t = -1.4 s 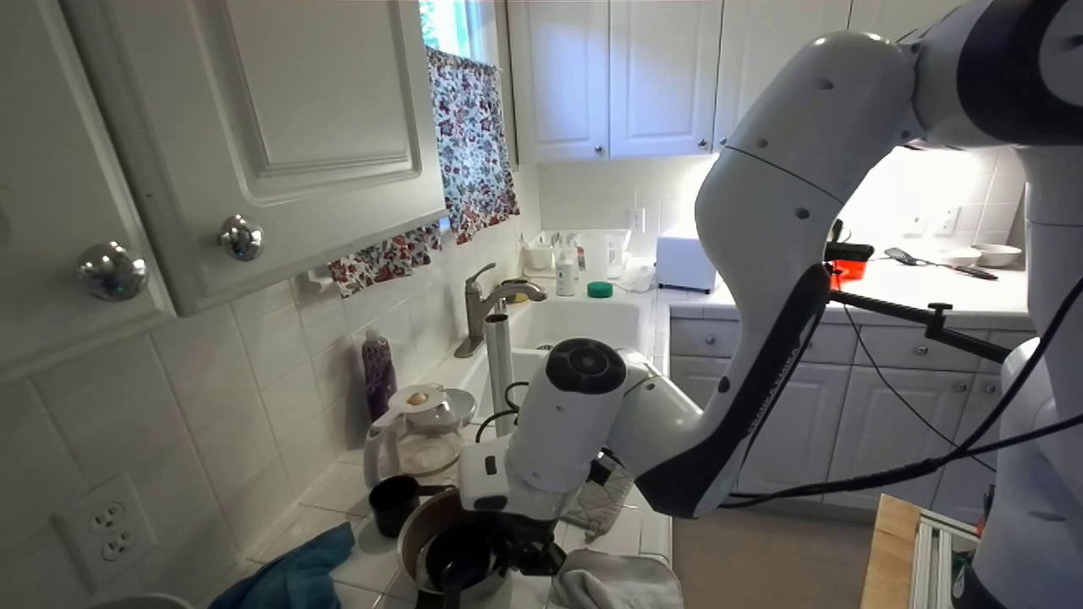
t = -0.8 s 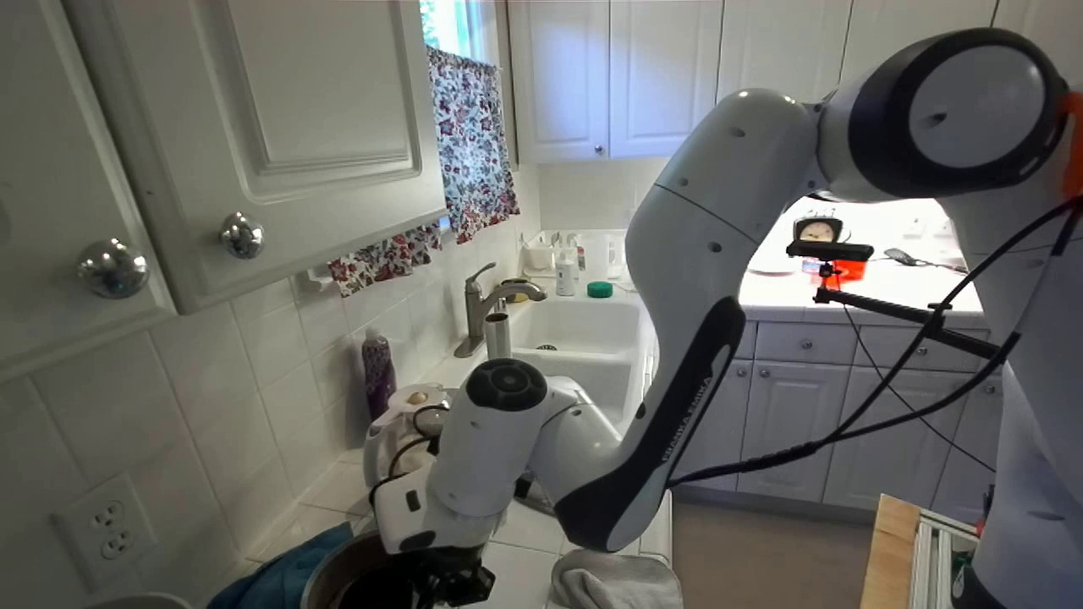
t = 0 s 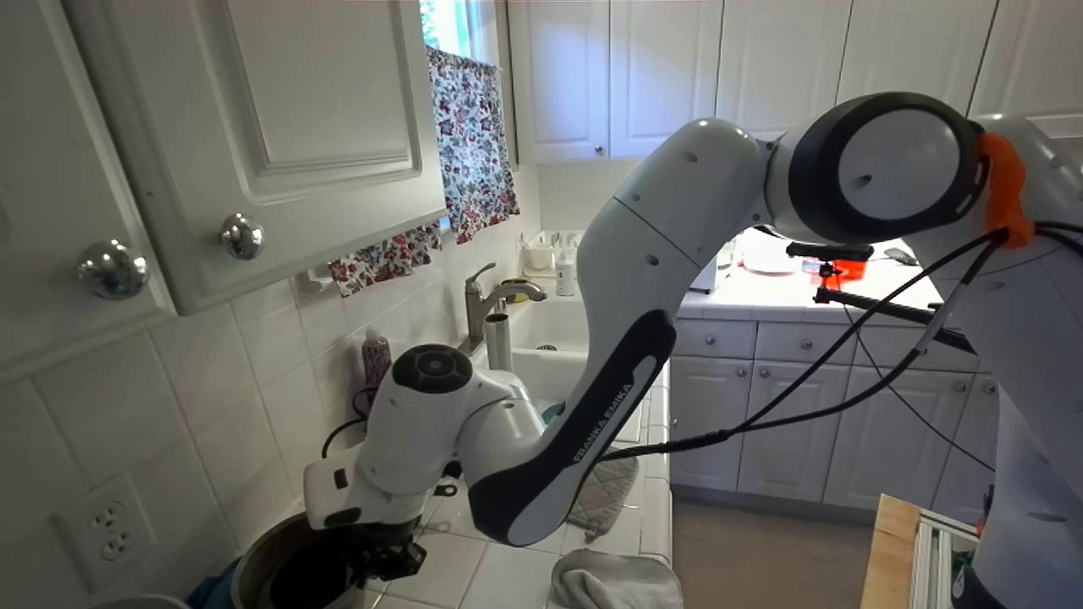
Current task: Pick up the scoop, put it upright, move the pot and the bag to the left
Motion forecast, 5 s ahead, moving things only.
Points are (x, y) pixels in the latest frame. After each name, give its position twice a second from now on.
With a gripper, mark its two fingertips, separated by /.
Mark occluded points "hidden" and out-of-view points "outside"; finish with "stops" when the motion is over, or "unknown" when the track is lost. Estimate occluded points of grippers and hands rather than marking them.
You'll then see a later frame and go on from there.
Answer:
metal pot with dark interior: (301, 580) (273, 593) stops
gripper: (358, 577)/(362, 580) outside outside (343, 585)/outside (438, 500)/(471, 561) (546, 484)/(566, 551) (546, 477)/(561, 544) (584, 450)/(581, 507) (603, 474)/(596, 528) (597, 482)/(586, 532) (599, 487)/(584, 531)

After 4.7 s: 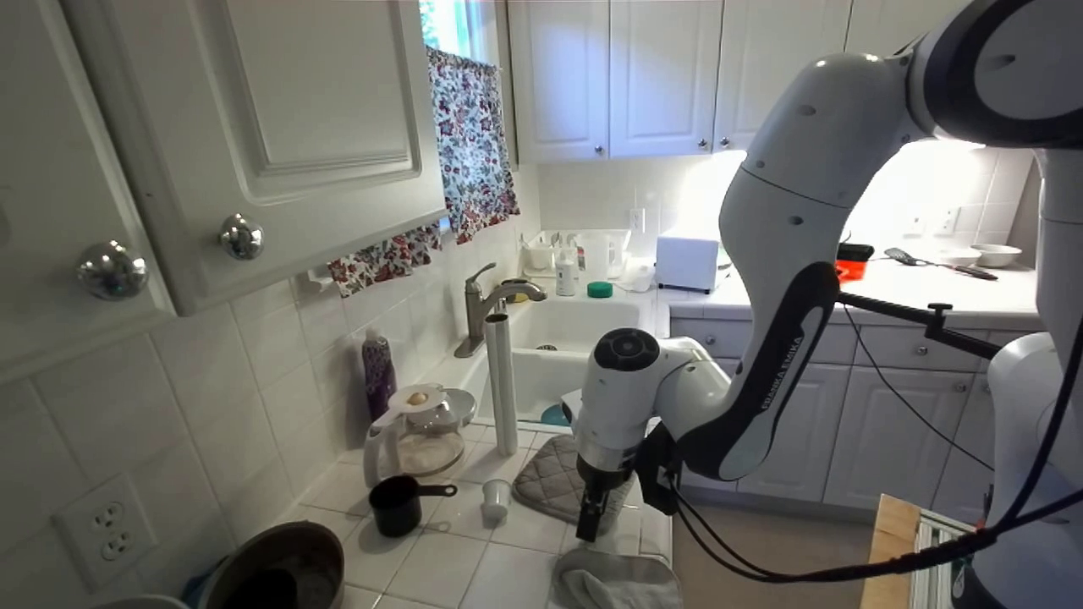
grey quilted pot holder: (575, 482) (574, 479) (574, 475) (528, 507) (482, 584) (454, 597) hidden hidden hidden hidden hidden
small white cup: (494, 501) (494, 501) (494, 501) (460, 534) (403, 592) (367, 606) hidden hidden hidden hidden hidden
gripper: (598, 487)/(585, 535) (597, 489)/(584, 521) (589, 500)/(586, 508) (551, 492)/(550, 498) (505, 552)/(506, 561) outside outside outside outside (501, 603)/outside (563, 483)/(587, 545)

